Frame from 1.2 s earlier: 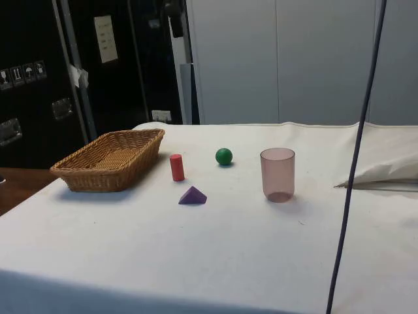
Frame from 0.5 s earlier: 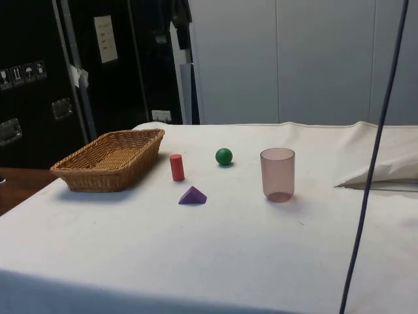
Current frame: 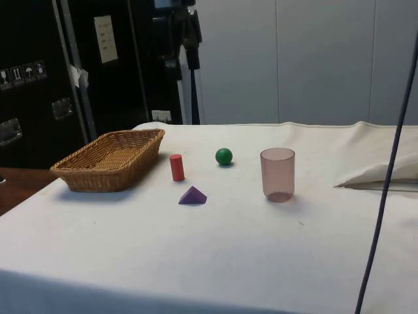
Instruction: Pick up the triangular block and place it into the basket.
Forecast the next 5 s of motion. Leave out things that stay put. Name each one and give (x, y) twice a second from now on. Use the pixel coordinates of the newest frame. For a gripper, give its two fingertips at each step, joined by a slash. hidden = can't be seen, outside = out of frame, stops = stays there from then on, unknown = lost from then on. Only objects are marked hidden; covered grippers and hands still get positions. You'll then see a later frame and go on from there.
purple triangular block: (193, 196) (193, 196) (193, 196) (193, 196) (193, 196) (193, 196) (193, 196) (193, 197) (188, 187) (180, 168) (166, 143)
robot gripper: (175, 80)/(195, 69) (167, 101)/(189, 89) (168, 123)/(189, 108) (176, 146)/(193, 129) (182, 168)/(196, 149) (183, 183)/(197, 163) (184, 196)/(198, 174) (189, 199)/(197, 189) (186, 190)/(192, 182) (178, 169)/(184, 163) (163, 144)/(170, 139)

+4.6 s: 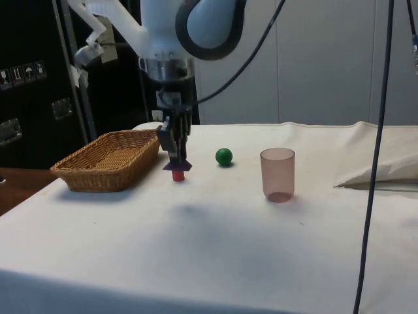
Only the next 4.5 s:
purple triangular block: (178, 164) (163, 137) (139, 129) (119, 124) (111, 129) (114, 138) (120, 148) (121, 158) stops
robot gripper: (176, 165)/(182, 159) (159, 139)/(167, 134) (136, 131)/(144, 126) (115, 126)/(125, 122) (106, 131)/(116, 127) (110, 141)/(118, 137) (116, 151)/(124, 147) (114, 160)/(127, 150) (110, 160)/(131, 145) (114, 145)/(133, 132)

